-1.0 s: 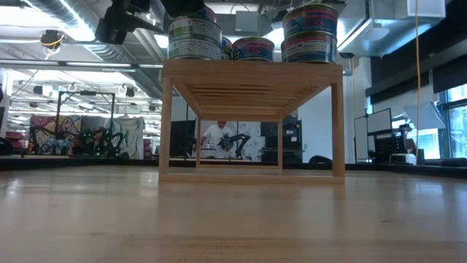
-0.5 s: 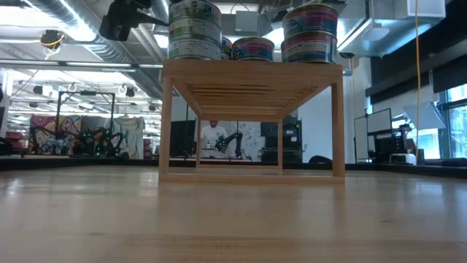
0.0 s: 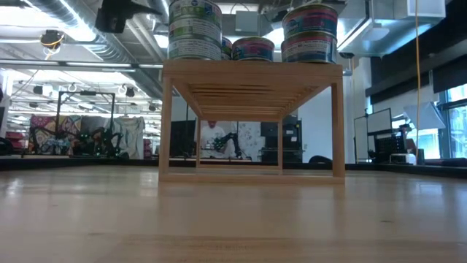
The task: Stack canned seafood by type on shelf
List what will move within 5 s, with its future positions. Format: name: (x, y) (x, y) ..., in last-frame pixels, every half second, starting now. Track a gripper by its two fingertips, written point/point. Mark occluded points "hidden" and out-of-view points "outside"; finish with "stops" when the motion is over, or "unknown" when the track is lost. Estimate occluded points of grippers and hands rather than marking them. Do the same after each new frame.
robot's left gripper: (164, 14)/outside outside outside outside outside (113, 12)/(112, 12) (112, 22)/(112, 21) (113, 49)/(113, 48) (113, 67)/(113, 66) (114, 75)/(113, 75) (114, 75)/(114, 75)
robot's right gripper: outside outside outside outside outside outside/(382, 15) (382, 34)/(369, 52) (360, 95)/(355, 102) (361, 102)/(355, 109) stops

